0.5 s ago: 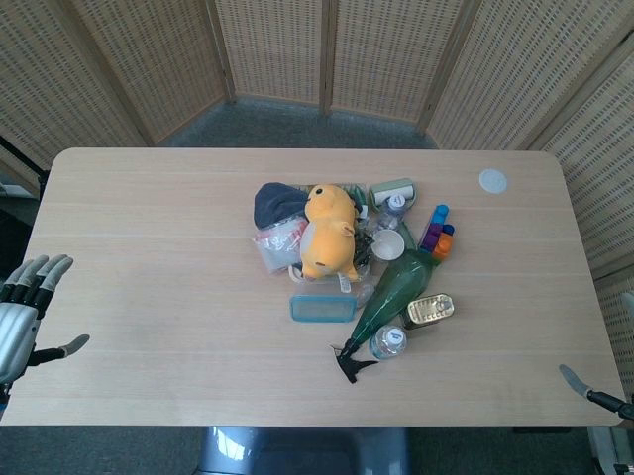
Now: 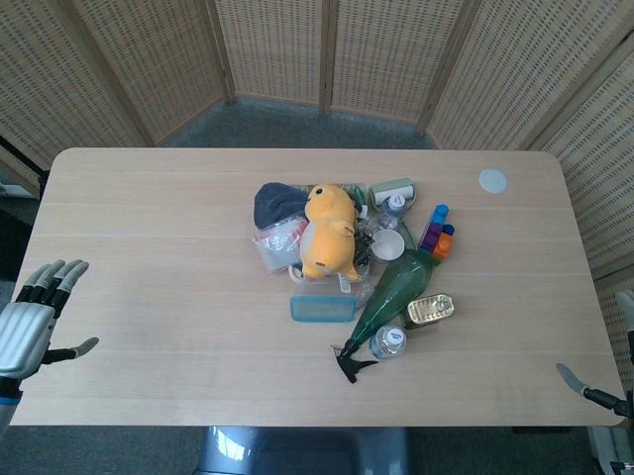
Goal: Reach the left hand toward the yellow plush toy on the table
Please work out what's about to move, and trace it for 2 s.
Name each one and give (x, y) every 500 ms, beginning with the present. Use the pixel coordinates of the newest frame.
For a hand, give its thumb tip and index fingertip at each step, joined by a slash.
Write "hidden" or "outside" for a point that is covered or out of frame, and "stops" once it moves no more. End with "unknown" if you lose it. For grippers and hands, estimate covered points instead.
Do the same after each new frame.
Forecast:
left robot hand: (97, 339)/(87, 264) (179, 294)/(199, 224) (253, 267)/(293, 210) (284, 262)/(331, 210) (301, 266)/(333, 231)
right robot hand: (558, 365)/(617, 293) (553, 367)/(609, 294) (559, 368)/(618, 294) (565, 368)/(625, 295) (570, 370)/(632, 297)

